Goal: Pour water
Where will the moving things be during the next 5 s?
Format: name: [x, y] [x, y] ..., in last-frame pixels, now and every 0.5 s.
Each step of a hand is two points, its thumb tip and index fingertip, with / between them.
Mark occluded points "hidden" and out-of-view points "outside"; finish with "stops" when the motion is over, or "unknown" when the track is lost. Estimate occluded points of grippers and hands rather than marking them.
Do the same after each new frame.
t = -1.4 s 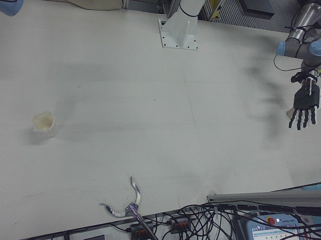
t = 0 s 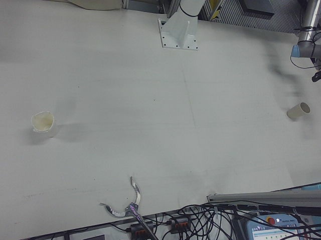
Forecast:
metal claw grabber tool: [129, 209] [129, 209] [129, 209] [129, 209] [133, 211] [148, 222] [159, 229] [160, 231] [162, 232] [166, 233] [170, 234]
right robot hand: outside outside [307, 94]/[320, 120] [306, 95]/[320, 121] [303, 96]/[319, 122] [297, 98]/[314, 122] [292, 100]/[309, 122] [290, 102]/[304, 121] [288, 104]/[300, 119] [286, 106]/[298, 117] [287, 107]/[298, 115]

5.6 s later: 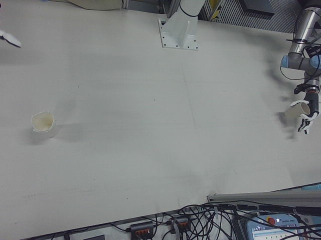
crumpled white paper cup: [45, 124] [45, 124] [45, 124] [46, 124] [54, 124] [62, 124] [69, 110] [76, 86] hidden hidden hidden
smooth beige cup: [297, 110] [301, 110] [304, 108] [307, 107] [308, 105] [309, 103] [303, 102] [292, 102] [273, 100] [253, 97] [233, 95]
metal claw grabber tool: [176, 235] [165, 236] [163, 236] stops
left robot hand: [21, 46]/[0, 75] [10, 89]/[0, 121] [19, 101]/[7, 131] [33, 105]/[17, 133] [47, 108]/[39, 133] [62, 111]/[60, 133] [75, 99]/[77, 119] [86, 74]/[90, 93] [128, 75]/[135, 91] [174, 78]/[184, 91] [219, 82]/[233, 92]
right robot hand: [290, 105]/[301, 115] [293, 105]/[305, 114] [296, 104]/[309, 112] [300, 102]/[312, 110] [301, 100]/[313, 108] [303, 98]/[314, 106] [297, 97]/[309, 105] [285, 96]/[297, 105] [267, 93]/[276, 103] [248, 91]/[254, 101] [229, 88]/[231, 98]

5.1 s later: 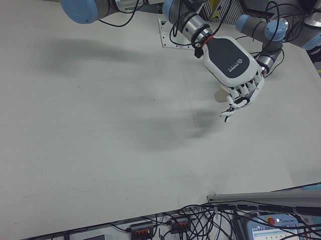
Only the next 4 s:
smooth beige cup: [229, 94] hidden hidden hidden [272, 104] [301, 103] [320, 101] [320, 98] [319, 95]
left robot hand: [228, 83]/[243, 92] [226, 84]/[241, 93] [224, 85]/[240, 95] [180, 66]/[192, 84] [130, 43]/[136, 70] outside outside outside outside
right robot hand: [226, 88]/[227, 98] [228, 89]/[228, 100] [230, 91]/[230, 101] [248, 94]/[251, 105] [268, 96]/[276, 109] outside outside outside [315, 89]/[320, 98]

